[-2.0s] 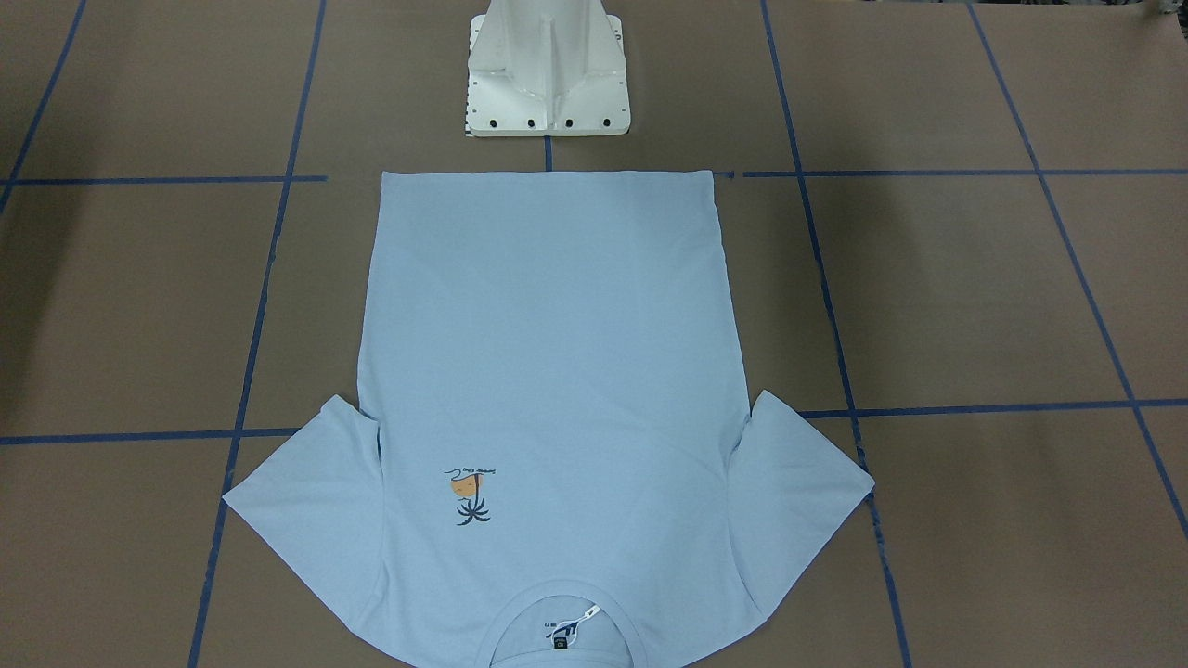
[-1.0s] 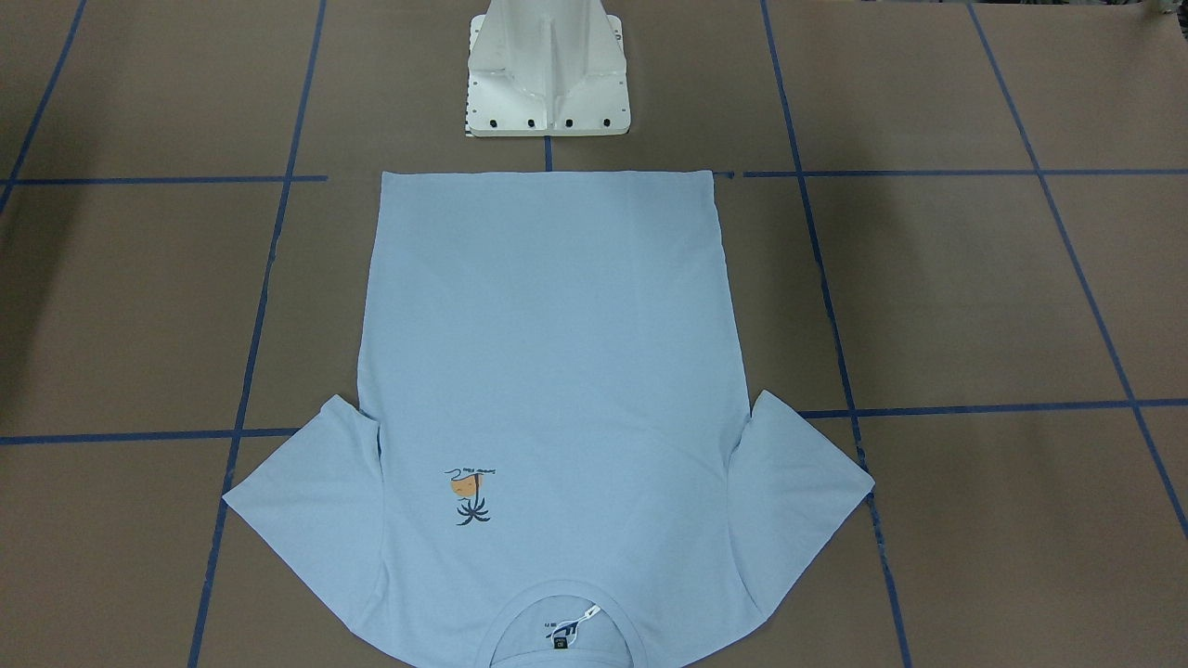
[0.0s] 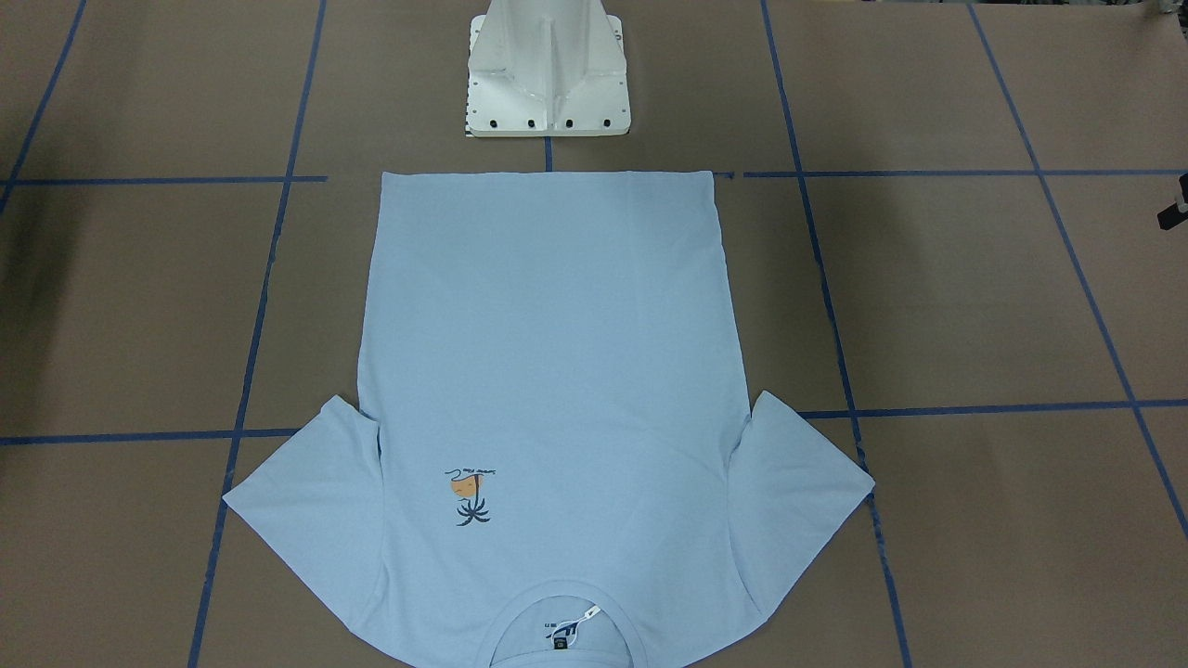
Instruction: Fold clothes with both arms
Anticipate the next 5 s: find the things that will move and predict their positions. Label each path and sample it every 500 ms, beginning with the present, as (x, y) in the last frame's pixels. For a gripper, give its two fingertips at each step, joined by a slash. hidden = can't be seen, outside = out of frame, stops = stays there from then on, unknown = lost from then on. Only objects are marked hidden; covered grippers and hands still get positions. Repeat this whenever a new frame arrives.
robot's left gripper: outside/(1159, 227) outside/(1156, 232) outside/(1157, 236) outside/(1157, 235) outside/(1157, 235) outside/(1157, 234) outside/(1156, 232) outside/(1155, 231) outside/(1154, 231) outside/(1151, 234) (1115, 330)/(1050, 299)
robot's right gripper: outside (127, 467)/(57, 475) (258, 492)/(200, 480) (261, 512)/(212, 498) (248, 510)/(208, 498) (230, 503)/(228, 503) (245, 503)/(245, 503) (352, 489)/(351, 489) (419, 499)/(419, 499) (454, 502)/(441, 498) (468, 480)/(418, 468)

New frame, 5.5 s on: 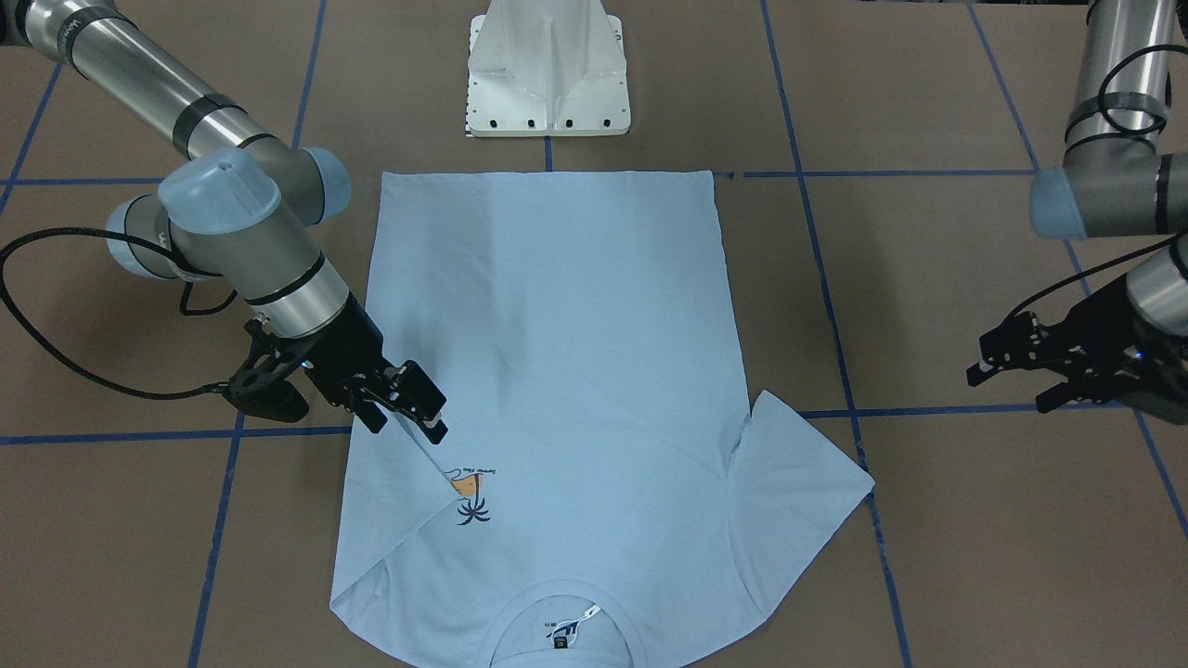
robot's left gripper: (993, 431)/(930, 409) (882, 467)/(828, 457) (878, 476)/(827, 468) (889, 485)/(842, 480) (884, 486)/(845, 482) (861, 486)/(858, 485) (842, 485)/(841, 485) (741, 460)/(740, 460) (692, 470)/(691, 470) (681, 486)/(679, 486) (675, 445)/(639, 444)
robot's right gripper: (434, 428)/(379, 420) (418, 405)/(365, 400) (418, 397)/(364, 394) (412, 398)/(359, 394) (409, 399)/(355, 395) (403, 400)/(350, 395) (398, 403)/(346, 397) (388, 403)/(336, 397) (378, 404)/(327, 397) stops

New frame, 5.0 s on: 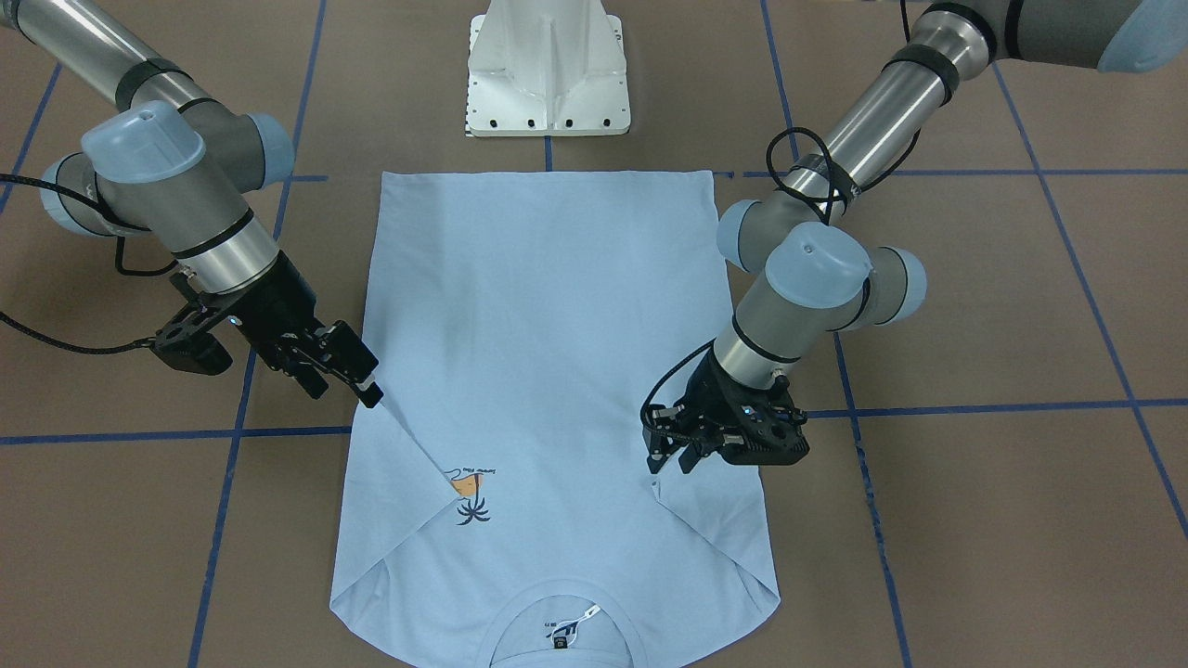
robot's left gripper: (676, 436)/(637, 434) (685, 332)/(629, 319) (691, 314)/(636, 300) (692, 315)/(638, 301) (693, 316)/(639, 302) (695, 317)/(641, 303) (694, 316)/(640, 302) (694, 316)/(640, 302) (694, 316)/(640, 302) (696, 311)/(642, 299) (710, 250)/(656, 248)
robot's right gripper: (380, 394)/(329, 385) (395, 281)/(342, 270) (405, 207)/(365, 192) (406, 181)/(368, 164) (397, 186)/(365, 171) (396, 186)/(371, 175) (397, 185)/(372, 174) (397, 185)/(374, 174) (391, 181)/(384, 178) (389, 177)/(389, 177) (395, 167)/(395, 167)

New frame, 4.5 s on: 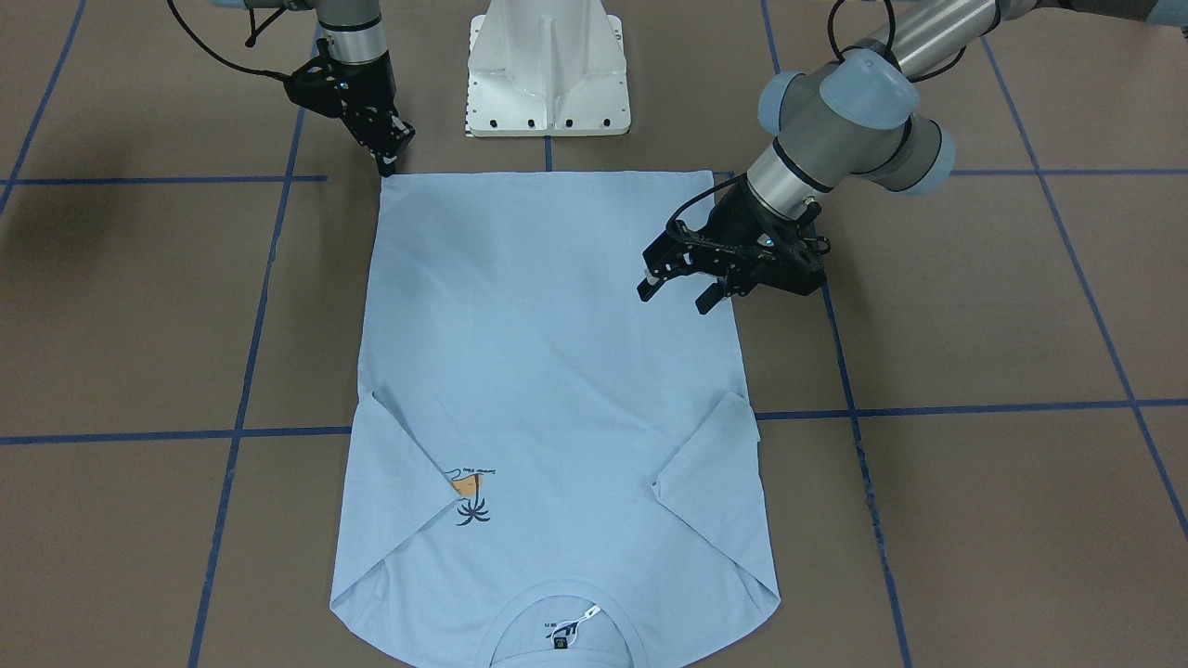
light blue T-shirt: (553, 427) (553, 427) (553, 427) (553, 427) (553, 427) (553, 426) (553, 423) (548, 407) (541, 388) (534, 368) (533, 384)
robot's left gripper: (695, 312)/(641, 299) (709, 254)/(655, 251) (721, 198)/(672, 207) (714, 179)/(673, 189) (715, 179)/(684, 188) (703, 174)/(698, 175) (691, 165)/(690, 165) (674, 135)/(674, 135) (679, 86)/(678, 86) (690, 103)/(689, 103) (700, 183)/(699, 183)
robot's right gripper: (389, 177)/(389, 177) (395, 167)/(395, 167) (394, 167)/(394, 167) (395, 167)/(395, 167) (395, 167)/(395, 167) (396, 165)/(396, 165) (400, 149)/(400, 149) (395, 101)/(395, 101) (380, 84)/(380, 84) (362, 112)/(362, 112) (352, 189)/(352, 189)

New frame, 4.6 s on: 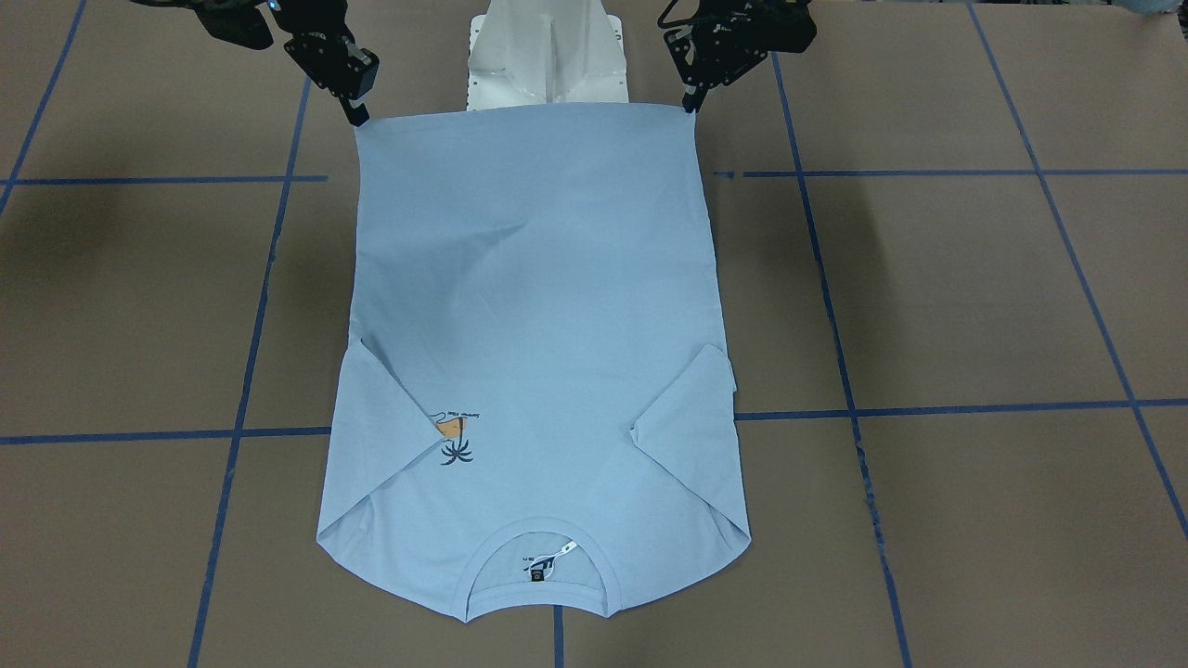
light blue T-shirt: (533, 364) (533, 391) (534, 418) (535, 445) (535, 449) stops
robot's left gripper: (688, 116)/(687, 116) (707, 210)/(706, 210) (720, 330)/(719, 330) (726, 419)/(725, 419) (725, 456)/(725, 456) (732, 468)/(731, 468) (743, 480)/(742, 480) (752, 487)/(751, 487) (757, 489)/(756, 489) (760, 495)/(755, 496) (772, 481)/(725, 489)
robot's right gripper: (362, 125)/(362, 125) (346, 210)/(346, 210) (322, 333)/(322, 333) (312, 426)/(312, 426) (315, 472)/(315, 472) (312, 492)/(312, 492) (311, 500)/(311, 500) (318, 504)/(318, 504) (316, 506)/(316, 506) (325, 513)/(320, 509) (360, 506)/(314, 475)

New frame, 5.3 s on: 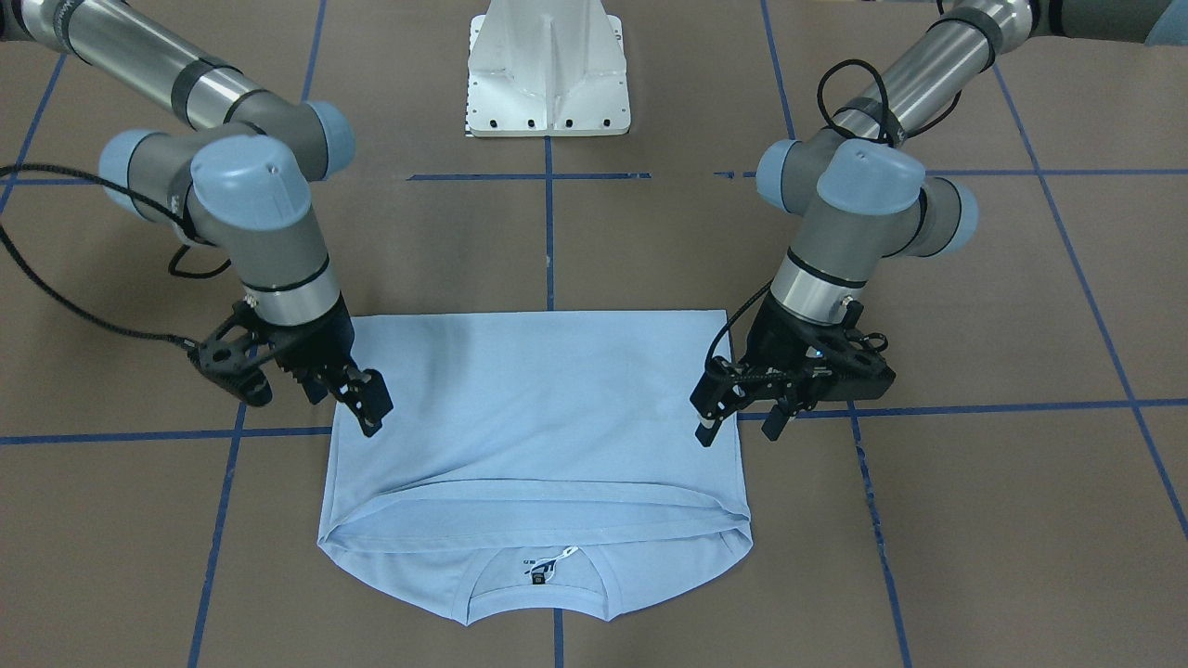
light blue T-shirt: (537, 456) (537, 456) (537, 456) (537, 456) (511, 409) (483, 357) (455, 305) (451, 280) (451, 260) stops
robot's left gripper: (764, 434)/(702, 438) (753, 413)/(694, 412) (749, 407)/(691, 404) (749, 405)/(690, 401) (749, 405)/(691, 401) (745, 398)/(689, 396) (729, 382)/(675, 379) (667, 314)/(616, 308) (642, 251)/(600, 253) (650, 245)/(610, 254) (651, 247)/(616, 256)
robot's right gripper: (375, 421)/(325, 391) (370, 355)/(333, 325) (373, 345)/(339, 315) (365, 341)/(344, 322) (359, 329)/(358, 329) (353, 287)/(352, 287) (361, 122)/(360, 121) (393, 40)/(388, 39) (393, 85)/(360, 70) (372, 163)/(328, 141) (376, 177)/(332, 155)

